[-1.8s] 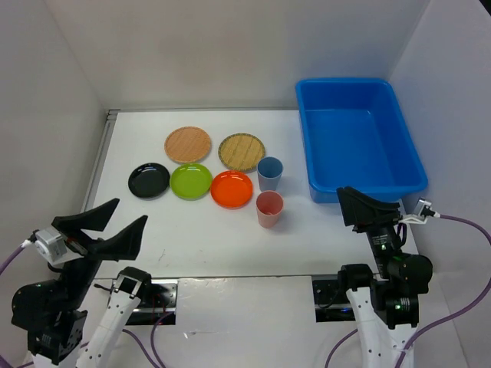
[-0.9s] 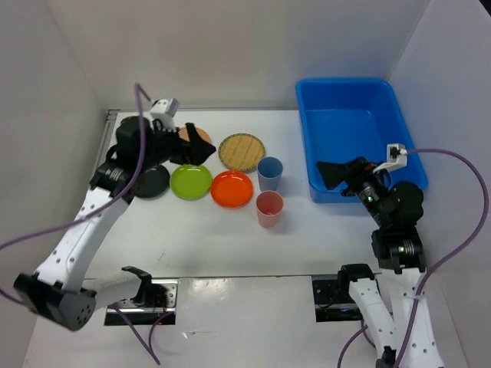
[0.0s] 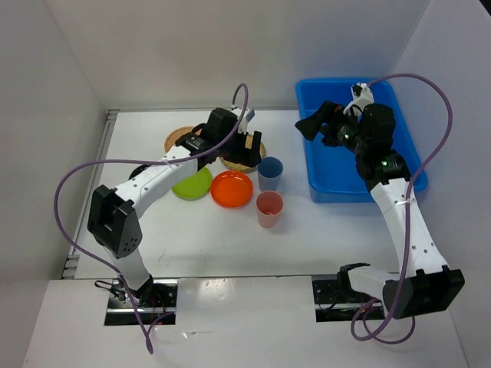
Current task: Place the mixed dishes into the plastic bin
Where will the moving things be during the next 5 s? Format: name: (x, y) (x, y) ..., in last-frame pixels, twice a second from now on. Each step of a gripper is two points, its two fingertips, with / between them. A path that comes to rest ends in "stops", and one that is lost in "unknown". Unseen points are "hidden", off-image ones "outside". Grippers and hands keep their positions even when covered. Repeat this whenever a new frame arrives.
pink cup: (269, 209) (269, 209) (269, 209) (269, 209) (269, 209) (271, 208) (274, 198) (323, 155) (344, 145) (336, 158) (328, 168)
robot's left gripper: (238, 154)/(260, 161) (238, 152)/(261, 159) (241, 157)/(263, 164) (247, 158)/(269, 166) (230, 136)/(255, 142) (214, 138)/(239, 143) (211, 137)/(236, 141) (215, 142)/(238, 146) (229, 148)/(250, 153) (234, 147)/(255, 152) (241, 150)/(261, 156)
robot's right gripper: (296, 123)/(317, 127) (279, 129)/(303, 129) (293, 170)/(317, 169) (291, 176)/(313, 177) (278, 188)/(296, 186) (275, 201)/(291, 199) (285, 202)/(285, 202) (329, 145)/(329, 145) (365, 156)/(365, 156) (340, 167)/(340, 167) (338, 174)/(338, 174)

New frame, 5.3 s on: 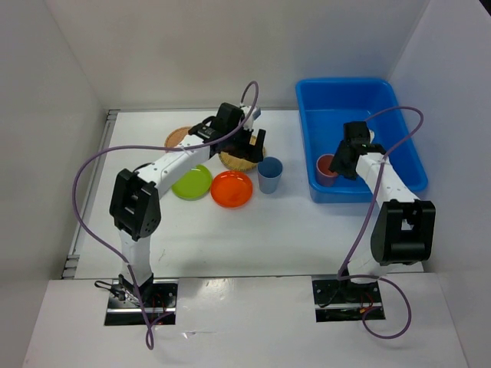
blue cup: (269, 174) (269, 174) (268, 174) (267, 172) (269, 170) (271, 167) (284, 155) (315, 139) (359, 150) (340, 155) (330, 158)
robot's left gripper: (242, 152)/(263, 159) (248, 156)/(266, 164) (256, 166)/(259, 167) (258, 166)/(258, 166) (260, 159)/(260, 159) (261, 160)/(263, 161) (245, 136)/(268, 146) (174, 132)/(204, 131) (132, 151)/(155, 139) (113, 171)/(130, 153) (110, 177)/(126, 158)
robot's right gripper: (334, 172)/(345, 176) (340, 138)/(362, 148) (290, 156)/(311, 159) (276, 164)/(295, 166) (277, 165)/(291, 167) (280, 171)/(281, 171) (286, 165)/(287, 165) (333, 136)/(334, 137) (368, 159)/(369, 159) (350, 161)/(351, 161) (339, 162)/(341, 162)

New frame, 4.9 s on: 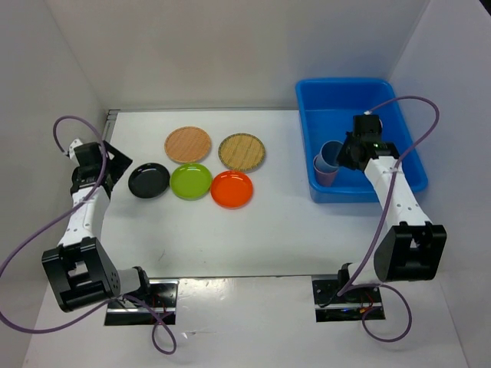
orange-brown wicker plate: (188, 145) (188, 145) (188, 145) (188, 145) (188, 144) (187, 135) (186, 124) (207, 130) (231, 142) (267, 130) (329, 106)
robot's left gripper: (111, 179)/(127, 159) (124, 165)/(140, 148) (143, 147)/(156, 135) (159, 149)/(172, 139) (170, 149)/(180, 141) (179, 146)/(179, 146) (168, 125)/(168, 125) (195, 121)/(195, 121) (218, 135)/(218, 135) (214, 126)/(217, 125) (199, 124)/(208, 118)
robot's right gripper: (340, 163)/(341, 163) (332, 159)/(349, 166) (323, 131)/(348, 140) (296, 132)/(319, 137) (288, 134)/(309, 138) (279, 136)/(301, 139) (257, 141)/(276, 142) (244, 136)/(260, 135) (247, 138)/(250, 137) (256, 132)/(256, 132) (348, 102)/(348, 102)

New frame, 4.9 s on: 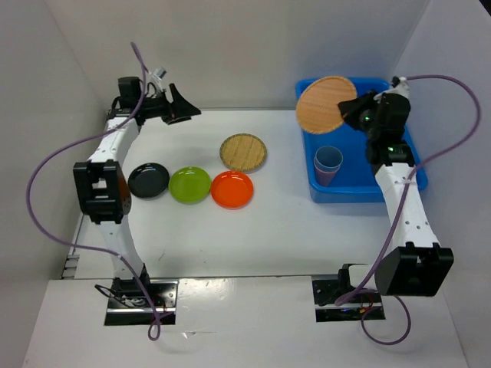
orange-brown wicker plate: (326, 105) (346, 113) (354, 117) (353, 116) (348, 117) (344, 124) (341, 127) stops
yellow bamboo plate: (243, 153) (243, 153) (243, 153) (243, 153) (243, 153) (243, 153) (243, 153) (248, 153) (249, 144) (254, 110) (275, 117)
robot's left gripper: (193, 118)/(202, 112) (216, 139)/(227, 132) (215, 137)/(227, 131) (216, 145)/(228, 140) (219, 145)/(231, 141) (219, 146)/(231, 144) (223, 154)/(233, 152) (230, 157)/(230, 157) (231, 145)/(231, 145) (232, 108)/(232, 108) (253, 113)/(253, 113)
robot's right gripper: (339, 104)/(339, 104) (359, 122)/(359, 123) (361, 128)/(361, 128) (362, 124)/(362, 124) (357, 124)/(357, 124) (350, 132)/(350, 133) (347, 120)/(350, 140) (350, 108)/(356, 128) (348, 88)/(359, 104) (293, 102)/(308, 103) (280, 112)/(292, 110)

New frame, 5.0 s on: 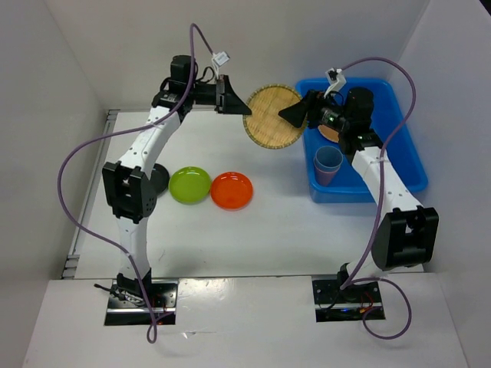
yellow bamboo plate: (275, 117) (276, 120) (329, 112) (345, 112) (342, 121) (338, 127) (338, 126) (342, 131) stops
black plate: (149, 180) (149, 180) (149, 180) (149, 180) (149, 180) (149, 180) (149, 180) (149, 179) (150, 177) (148, 153) (181, 129)
robot's left gripper: (252, 112)/(252, 112) (252, 112)/(254, 112) (203, 113)/(212, 108) (159, 162)/(172, 149) (130, 165)/(146, 148) (126, 193)/(138, 171) (132, 199)/(142, 178) (137, 201)/(144, 184) (141, 193)/(142, 189) (141, 185)/(141, 185) (158, 129)/(158, 129)
robot's right gripper: (280, 112)/(293, 111) (287, 107)/(287, 107) (344, 108)/(344, 108) (359, 117)/(359, 118) (353, 131)/(353, 131) (348, 133)/(348, 133) (348, 122)/(349, 137) (351, 129)/(356, 150) (351, 106)/(360, 127) (314, 97)/(330, 109) (254, 115)/(268, 116)

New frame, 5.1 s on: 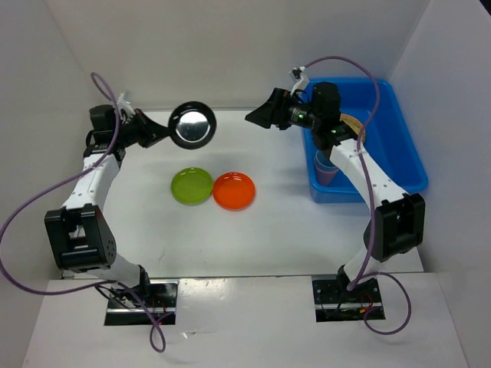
black plate: (192, 125) (227, 135) (232, 139) (294, 98) (343, 103) (350, 126) (346, 134) stops
green plate: (192, 186) (192, 186) (192, 186) (192, 186) (192, 186) (192, 186) (192, 186) (192, 186) (192, 186) (193, 184) (198, 166)
robot's left gripper: (173, 131)/(173, 131) (209, 134)/(209, 134) (213, 138)/(213, 138) (185, 144)/(196, 138) (166, 184)/(179, 173) (161, 182)/(174, 171) (166, 185)/(179, 174) (167, 189)/(182, 177) (168, 197)/(183, 185) (174, 190)/(181, 183) (180, 177)/(180, 177)
robot's right gripper: (246, 117)/(259, 118) (232, 134)/(247, 133) (239, 134)/(240, 134) (301, 99)/(302, 99) (354, 106)/(355, 107) (355, 130)/(356, 131) (351, 139)/(352, 140) (347, 127)/(355, 146) (350, 131)/(360, 151) (356, 97)/(368, 116) (292, 99)/(309, 104)

